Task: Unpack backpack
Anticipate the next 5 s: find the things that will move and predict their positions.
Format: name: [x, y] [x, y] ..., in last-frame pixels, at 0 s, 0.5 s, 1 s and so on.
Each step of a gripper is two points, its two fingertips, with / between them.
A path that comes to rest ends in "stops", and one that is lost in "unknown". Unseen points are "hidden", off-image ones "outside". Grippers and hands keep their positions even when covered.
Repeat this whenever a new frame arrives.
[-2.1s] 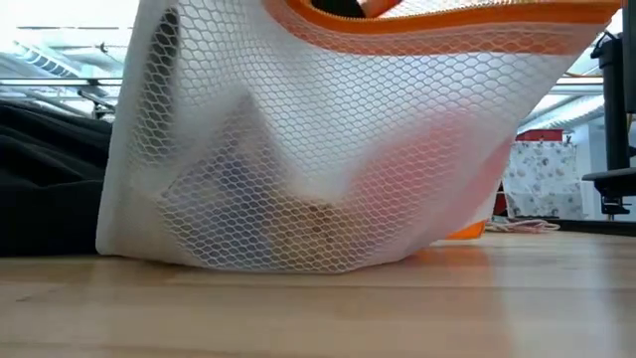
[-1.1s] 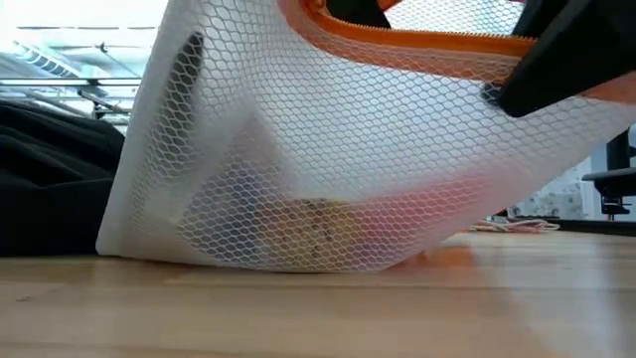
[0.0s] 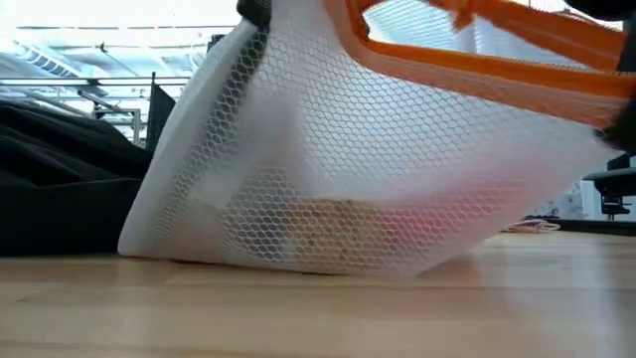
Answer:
white mesh pouch with orange zipper: [376, 127] [376, 134] [388, 127] [389, 136] [389, 148] [388, 161] [383, 165] [377, 167] [363, 167] [350, 174] [343, 179]
pink plastic ring-shaped toy: [452, 221] [459, 227] [462, 224] [466, 230] [463, 236] [458, 242] [455, 244] [446, 243] [432, 241] [422, 237] [432, 231]
brown speckled toy muffin: [332, 236] [333, 239] [343, 237] [343, 238] [356, 239] [372, 239] [378, 240] [378, 239] [373, 239] [386, 238] [397, 235]
small plastic bag with black cable: [263, 204] [260, 209] [278, 219] [282, 220] [287, 226] [292, 232] [293, 234] [290, 235] [283, 237] [288, 237] [303, 237]
black pliers-like tool: [221, 117] [219, 131] [219, 139] [223, 143] [228, 158] [233, 176] [225, 181] [219, 184] [207, 184] [217, 174] [238, 169]
small flat labelled box: [246, 167] [240, 171] [256, 184] [260, 188] [266, 199] [272, 211] [270, 214] [265, 215] [253, 219] [270, 214] [283, 211]
left gripper: [364, 30]/[343, 36] [376, 18]/[353, 25] [384, 5]/[360, 12] [408, 16]/[383, 23] [413, 29]/[388, 36] [412, 42]/[388, 49] [405, 46]/[382, 54] [395, 54]/[371, 62] [383, 60]/[358, 68] [368, 85]/[346, 92] [373, 99]/[350, 105]
right gripper: [599, 133]/[618, 143] [634, 65]/[634, 60] outside [459, 75]/[477, 72] [464, 102]/[485, 102] [471, 137]/[495, 140] [476, 152]/[512, 165] [465, 160]/[516, 186] [422, 149]/[477, 179] [397, 159]/[457, 189] [402, 174]/[472, 209]

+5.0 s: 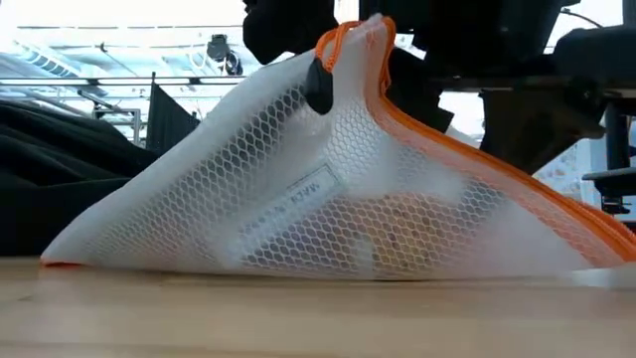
white mesh pouch with orange zipper: [343, 179] [330, 187] [328, 189] [328, 191] [327, 191] [335, 187] [340, 176] [335, 174] [339, 172] [342, 166] [342, 164]
pink plastic ring-shaped toy: [432, 231] [422, 224] [422, 224] [422, 227] [423, 224] [430, 195] [461, 104] [545, 42] [585, 40] [582, 104] [592, 154]
brown speckled toy muffin: [397, 235] [411, 236] [416, 237] [417, 238] [416, 237] [427, 233] [428, 237] stops
small plastic bag with black cable: [303, 237] [312, 237] [306, 241] [297, 241] [294, 239] [300, 231] [309, 221] [313, 221] [312, 222] [309, 225] [306, 227]
black pliers-like tool: [238, 169] [252, 177] [246, 178] [238, 181] [236, 183] [242, 184] [240, 196] [243, 201] [239, 203] [228, 207] [221, 209]
small flat labelled box: [283, 211] [297, 221] [292, 232] [286, 245] [285, 250] [294, 254] [298, 254] [302, 256] [299, 257] [293, 259] [288, 261]
left gripper: [373, 99]/[350, 105] [368, 110]/[346, 116] [362, 114]/[340, 119] [359, 114]/[337, 119] [359, 113]/[337, 118] [361, 105]/[339, 111] [350, 95]/[329, 102] [344, 98]/[324, 104] [343, 92]/[322, 98] [336, 72]/[312, 79] [330, 63]/[306, 70]
right gripper: [402, 174]/[472, 209] [406, 193]/[469, 222] [399, 190]/[474, 215] [397, 194]/[471, 219] [400, 191]/[469, 216] [414, 162]/[479, 186] [426, 75]/[500, 85] [437, 15]/[532, 0] outside [537, 117]/[570, 135] [546, 140]/[580, 155]

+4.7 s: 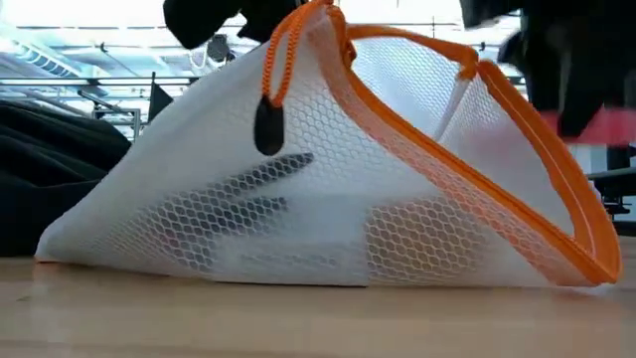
white mesh pouch with orange zipper: [343, 164] [342, 163] [341, 163] [340, 162] [340, 161] [340, 161] [315, 169] [303, 171] [300, 169] [298, 167] [292, 167]
pink plastic ring-shaped toy: [581, 129] [600, 170] [618, 210] [632, 242] [626, 239] [621, 239] [608, 239] [596, 239] stops
brown speckled toy muffin: [425, 240] [424, 240] [422, 241] [420, 242] [420, 242] [420, 242] [425, 242] [414, 242] [412, 242] stops
small plastic bag with black cable: [308, 227] [305, 227] [301, 228] [298, 229] [298, 229] [298, 229] [306, 231] [300, 231] [298, 233] stops
black pliers-like tool: [224, 209] [219, 210] [214, 210] [211, 211] [211, 211] [211, 211] [222, 213] [216, 213] [214, 213] [209, 213] [203, 216]
small flat labelled box: [290, 261] [286, 261] [282, 261] [278, 261] [278, 261] [278, 261] [288, 261] [280, 261] [278, 261] [274, 261] [271, 262]
left gripper: [333, 65]/[308, 72] [328, 62]/[304, 69] [324, 60]/[300, 67] [320, 58]/[296, 65] [320, 58]/[296, 65] [320, 58]/[296, 65] [318, 60]/[294, 67] [319, 58]/[295, 65] [323, 53]/[299, 60] stops
right gripper: [537, 117]/[570, 135] [553, 155]/[587, 169] [569, 193]/[603, 202] [577, 186]/[611, 192] [556, 0]/[586, 10] [449, 35]/[467, 92] [440, 177]/[487, 196] [391, 190]/[434, 219] [382, 195]/[422, 220] [378, 199]/[422, 227] [381, 220]/[437, 263]

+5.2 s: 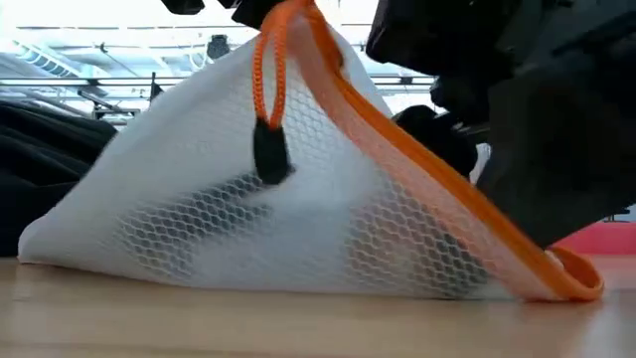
white mesh pouch with orange zipper: [288, 167] [268, 161] [268, 160] [289, 156] [296, 156] stops
brown speckled toy muffin: [405, 245] [378, 242] [402, 176] [446, 88] [591, 79] [634, 89] [634, 120] [634, 150] [634, 167] hidden hidden
small plastic bag with black cable: [293, 234] [278, 234] stops
black pliers-like tool: [199, 219] [179, 221] [170, 218] [162, 217] [149, 215] [145, 215] [145, 215] [145, 215] [148, 214] [154, 213] [156, 214]
small flat labelled box: [268, 264] [248, 261] [240, 259] [233, 259] [220, 259] [217, 259] [217, 259] [217, 259] [218, 259] stops
left gripper: [328, 50]/[303, 57] [328, 56]/[302, 62] [334, 56]/[305, 62] [335, 56]/[305, 63] [323, 68]/[294, 74] [320, 72]/[290, 78] [320, 72]/[290, 78] [321, 72]/[291, 78] [322, 74]/[292, 80] [324, 77]/[295, 83] [325, 78]/[296, 84]
right gripper: [383, 234]/[447, 286] [353, 229]/[399, 278] [371, 165]/[421, 216] [413, 71]/[476, 106] [556, 55]/[604, 80] outside outside outside outside outside outside

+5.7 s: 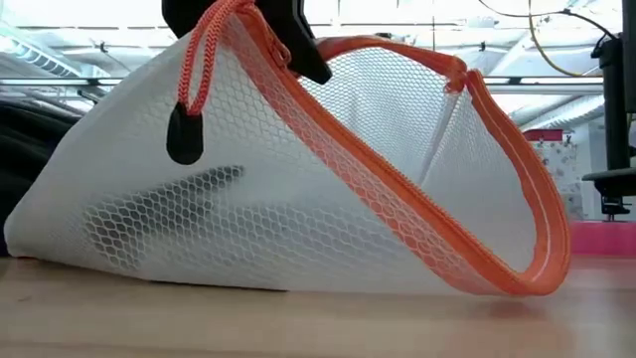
white mesh pouch with orange zipper: [298, 161] [300, 161] [308, 169] [322, 167] [335, 165] [342, 162] [331, 165] [316, 170] [310, 169] [318, 167] [320, 164]
small plastic bag with black cable: [282, 234] [282, 234] [278, 234] [279, 234] [280, 234] [285, 234] [285, 231] [284, 227] [283, 227] [279, 208] [328, 149]
black pliers-like tool: [159, 215] [159, 215] [167, 214] [173, 214] [180, 214] [189, 214] [181, 213] [169, 213] [167, 213] [167, 216] [175, 221]
small flat labelled box: [225, 259] [225, 259] [225, 259] [230, 259] [235, 259] [246, 259] [242, 259] [235, 259] [234, 259] [242, 259] [257, 258]
left gripper: [327, 79]/[297, 85] [330, 77]/[300, 83] [351, 55]/[320, 62] [340, 58]/[310, 64] [328, 61]/[300, 67] [345, 62]/[316, 68] [343, 62]/[314, 68] [335, 62]/[307, 68] [333, 62]/[306, 68] [333, 67]/[306, 73] [333, 72]/[306, 77]
right gripper: outside outside [390, 107]/[394, 123] [361, 98]/[366, 111] [332, 89]/[339, 99] [331, 109]/[381, 151] [309, 146]/[357, 188] [279, 186]/[312, 218] [273, 194]/[303, 221] [282, 194]/[303, 219] [328, 142]/[349, 162]

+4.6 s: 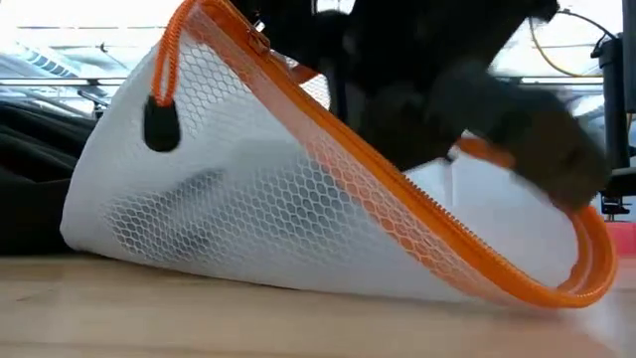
white mesh pouch with orange zipper: [320, 167] [320, 163] [320, 158] [320, 154] [320, 154] [313, 162] [303, 174] [306, 172] [310, 169] stops
small plastic bag with black cable: [278, 204] [341, 136] [403, 68] [465, 0] [420, 0] [393, 0] hidden [570, 91] [566, 135] [568, 158] [574, 162]
black pliers-like tool: [167, 217] [178, 221] [188, 226] [199, 231] [198, 231] [211, 231] [232, 231] stops
small flat labelled box: [243, 259] [260, 258] [277, 257] [293, 257] [293, 257] [305, 256] [323, 255] stops
left gripper: [333, 68]/[306, 74] [333, 73]/[306, 78] [333, 79]/[306, 83] [333, 85]/[306, 87] [333, 85]/[306, 88] [325, 91]/[301, 96] [314, 99]/[294, 107] [316, 97]/[296, 105] [318, 93]/[298, 101] stops
right gripper: [283, 194]/[303, 219] [340, 129]/[360, 148] [396, 65]/[418, 76] [452, 0]/[475, 5] [421, 0]/[440, 5] [402, 0]/[419, 5] outside [598, 85]/[605, 95] [590, 129]/[596, 139] [583, 154]/[590, 163] [592, 159]/[599, 167]

